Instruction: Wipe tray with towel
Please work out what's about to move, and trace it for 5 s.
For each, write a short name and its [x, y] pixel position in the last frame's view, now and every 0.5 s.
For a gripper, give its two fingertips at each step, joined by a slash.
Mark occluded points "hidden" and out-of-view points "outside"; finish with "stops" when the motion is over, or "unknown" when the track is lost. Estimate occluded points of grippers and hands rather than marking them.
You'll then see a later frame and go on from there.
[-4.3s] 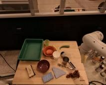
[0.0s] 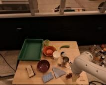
robot's right gripper: [74, 81]/[70, 66] [71, 83]/[68, 68] [68, 84]/[65, 70] [66, 84]/[63, 70] [64, 83]/[62, 70] [63, 84]/[61, 70] [63, 83]/[62, 70] [63, 83]/[62, 70] stops

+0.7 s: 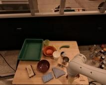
robot's right gripper: [70, 83]/[67, 69] [67, 84]/[64, 70] [65, 84]/[63, 70] [64, 84]/[62, 70] [63, 84]/[62, 70] [63, 83]/[62, 70] [63, 83]/[62, 70] [63, 82]/[62, 69] [63, 82]/[62, 69] [62, 82]/[61, 69] [61, 82]/[60, 69]

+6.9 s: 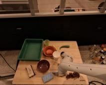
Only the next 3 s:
folded gray towel: [58, 74] [59, 72] [56, 69] [54, 67] [52, 64] [50, 61] [48, 58]
robot's right gripper: [59, 75]/[59, 74] [59, 73]/[59, 73] [60, 72]/[59, 71] [58, 68]/[58, 68] [54, 64]/[53, 63] [51, 61]/[50, 60] [50, 60]/[49, 56]

